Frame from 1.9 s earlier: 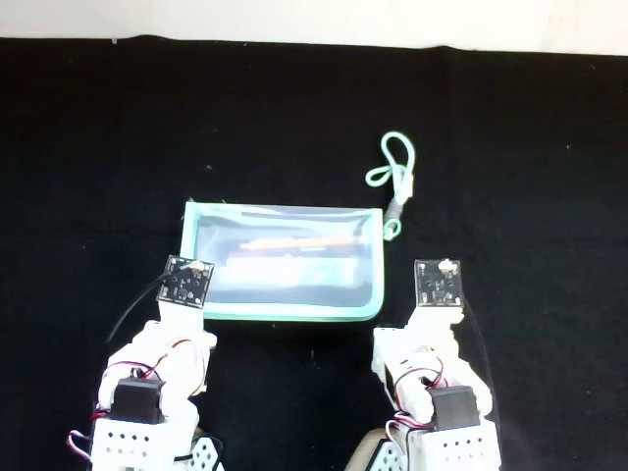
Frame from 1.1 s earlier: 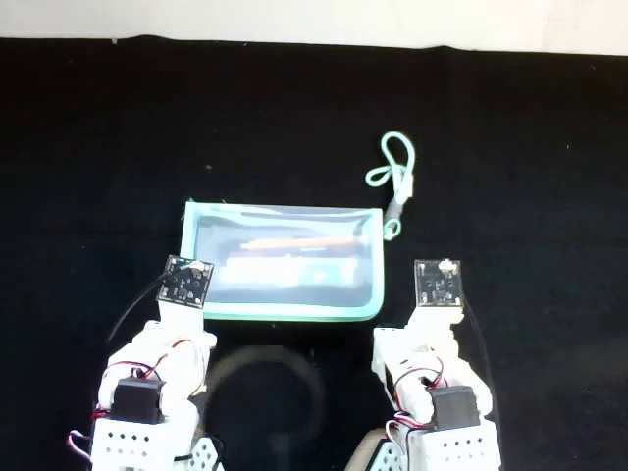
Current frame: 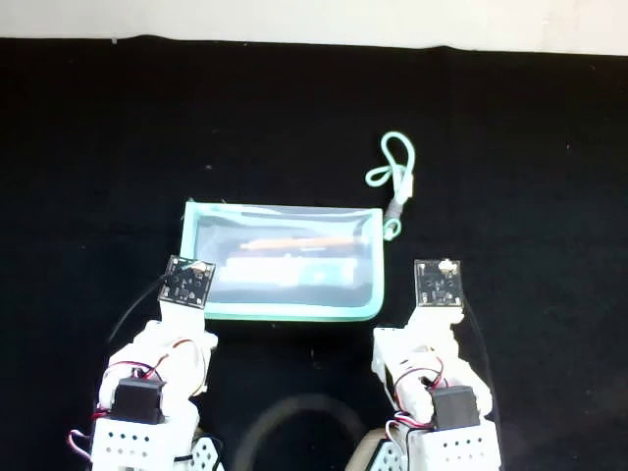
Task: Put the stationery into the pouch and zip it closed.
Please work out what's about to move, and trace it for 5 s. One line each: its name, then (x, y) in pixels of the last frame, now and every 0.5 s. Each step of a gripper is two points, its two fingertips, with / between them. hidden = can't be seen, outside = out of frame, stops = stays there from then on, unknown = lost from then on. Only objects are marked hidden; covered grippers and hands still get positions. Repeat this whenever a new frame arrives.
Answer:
translucent mint-trimmed zipper pouch: (283, 261) (283, 261) (281, 252) (281, 247) stops
left gripper: (191, 316)/(197, 317) (191, 316)/(197, 317) (193, 299)/(199, 300) (188, 282)/(195, 283) (176, 265)/(183, 265) (167, 251)/(175, 250) (166, 242)/(184, 243) (165, 234)/(193, 235) (166, 231)/(202, 232) (173, 245)/(210, 247) (177, 256)/(212, 260)
right gripper: (394, 327)/(399, 327) (394, 327)/(399, 327) (389, 301)/(396, 301) (393, 283)/(400, 283) (410, 277)/(416, 277) (424, 266)/(431, 267) (429, 237)/(443, 237) (434, 208)/(455, 208) (431, 182)/(460, 182) (403, 173)/(439, 172) (394, 178)/(428, 174)

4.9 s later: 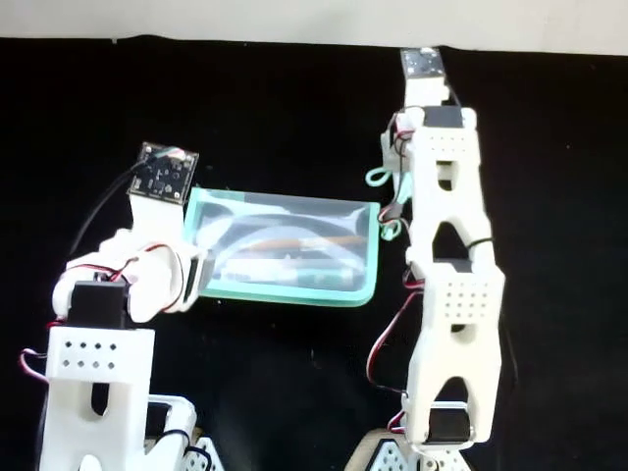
translucent mint-trimmed zipper pouch: (281, 247) (281, 247) (281, 247) (281, 245) (287, 236) (301, 223) (292, 227) (272, 232) (257, 228) (248, 219) (309, 237)
left gripper: (177, 256)/(212, 260) (179, 258)/(214, 261) (179, 258)/(214, 261) (179, 258)/(214, 261) (178, 257)/(214, 259) (178, 254)/(214, 256) (178, 253)/(214, 255) (178, 253)/(214, 253) (160, 237)/(199, 235) (143, 222)/(185, 217) (133, 211)/(177, 203)
right gripper: (392, 177)/(429, 173) (401, 183)/(424, 180) (406, 184)/(418, 182) (412, 167)/(420, 165) (424, 128)/(432, 127) (438, 79)/(447, 78) (396, 69)/(406, 68) (353, 63)/(365, 60) (299, 46)/(313, 41) (255, 23)/(272, 18) (260, 28)/(278, 22)

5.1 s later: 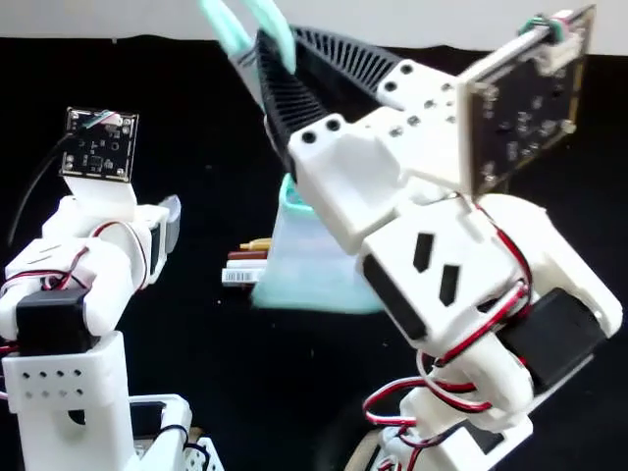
translucent mint-trimmed zipper pouch: (324, 242) (201, 263) (226, 277) (209, 285) (180, 272) (207, 246) (230, 224) (243, 232) (250, 255) (218, 241) (229, 226)
left gripper: (130, 208)/(175, 199) (130, 209)/(175, 201) (80, 218)/(125, 202) (71, 223)/(115, 208) (47, 246)/(90, 228) (41, 250)/(84, 231) (44, 250)/(87, 232) (96, 247)/(141, 240) (96, 245)/(118, 243) (66, 223)/(72, 222) (90, 231)/(96, 231)
right gripper: (261, 31)/(280, 25) (237, 77)/(254, 70) (186, 121)/(203, 111) (160, 113)/(177, 102) (117, 75)/(135, 66) (159, 14)/(175, 12) (197, 0)/(213, 0) (209, 0)/(226, 0) (222, 0)/(237, 0) (222, 0)/(237, 0) (230, 0)/(246, 0)

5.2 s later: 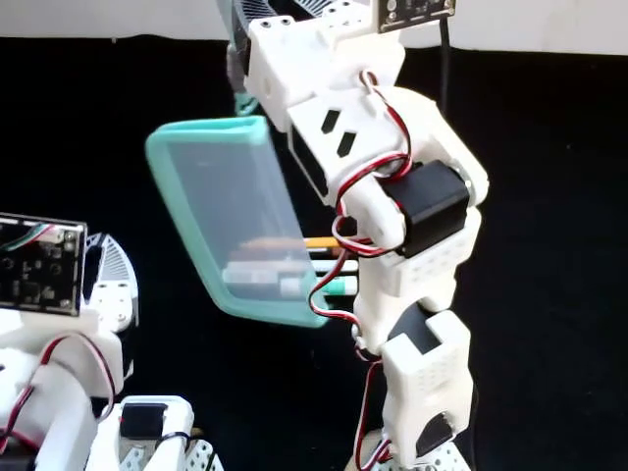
translucent mint-trimmed zipper pouch: (234, 221) (244, 222) (255, 216) (245, 241) (235, 266) (233, 288) (249, 294) (253, 297) (254, 298) (252, 298) (243, 294)
left gripper: (99, 235)/(106, 235) (133, 188)/(140, 188) (159, 171)/(166, 172) (171, 171)/(177, 172) (182, 171)/(189, 172) (185, 170)/(192, 171) (147, 166)/(154, 167) (110, 177)/(117, 177) (91, 213)/(98, 212) (81, 232)/(89, 232) (131, 249)/(140, 251)
right gripper: (234, 0)/(249, 0) (235, 0)/(251, 0) (243, 13)/(259, 7) (213, 39)/(230, 32) (182, 65)/(201, 58) (158, 89)/(179, 81) (162, 100)/(183, 92) (166, 108)/(186, 100) (169, 113)/(188, 106) (168, 110)/(188, 104) (165, 100)/(186, 96)

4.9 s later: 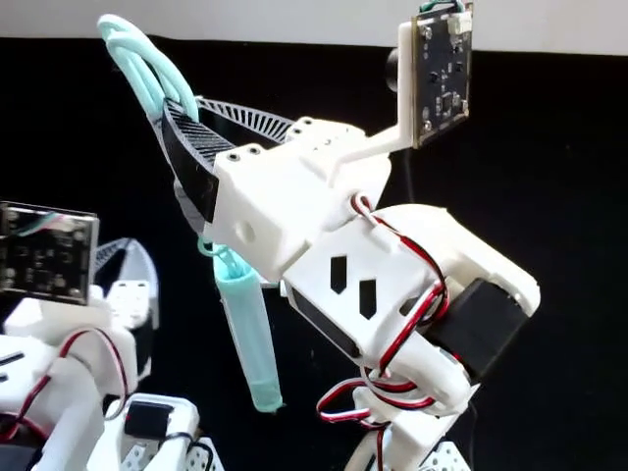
translucent mint-trimmed zipper pouch: (242, 294) (246, 295) (252, 296) (254, 296) (257, 295) (260, 292) (260, 290) (255, 285) (253, 272) (254, 246) (274, 231)
left gripper: (125, 238)/(132, 239) (163, 289)/(171, 293) (224, 322)/(230, 329) (299, 339)/(302, 345) (309, 329)/(312, 336) (295, 324)/(299, 330) (247, 296)/(252, 301) (212, 254)/(218, 257) (203, 214)/(210, 217) (205, 208)/(212, 210) (205, 208)/(212, 210)
right gripper: (166, 100)/(186, 96) (162, 98)/(182, 95) (154, 99)/(174, 96) (155, 98)/(174, 95) (162, 95)/(182, 90) (171, 85)/(191, 82) (172, 86)/(193, 82) (186, 86)/(207, 83) (206, 69)/(227, 66) (240, 19)/(259, 16) (271, 12)/(290, 10)

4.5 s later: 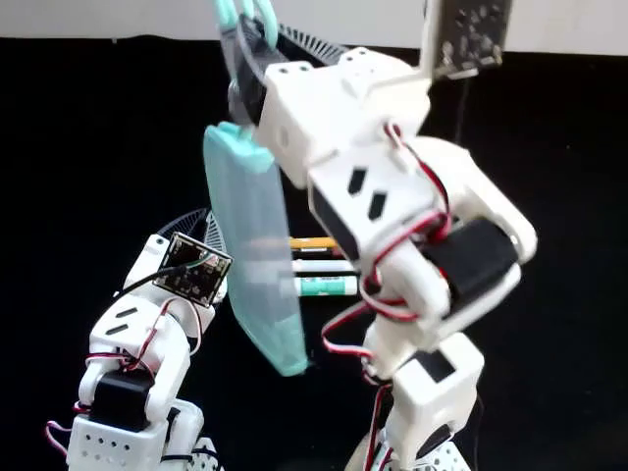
translucent mint-trimmed zipper pouch: (254, 246) (274, 231) (294, 215) (308, 206) (295, 220) (266, 241) (257, 256) (252, 297) (253, 324) (265, 288) (277, 253)
left gripper: (205, 208)/(212, 210) (205, 208)/(212, 210) (204, 208)/(211, 210) (204, 206)/(210, 208) (201, 195)/(208, 197) stops
right gripper: (240, 19)/(259, 16) (271, 12)/(290, 10) (302, 5)/(320, 4) (320, 0)/(337, 0) (283, 0)/(302, 0) (231, 3)/(250, 2) (198, 27)/(222, 26) (195, 88)/(222, 81) (138, 104)/(162, 96) (195, 64)/(215, 59) (252, 24)/(269, 22)

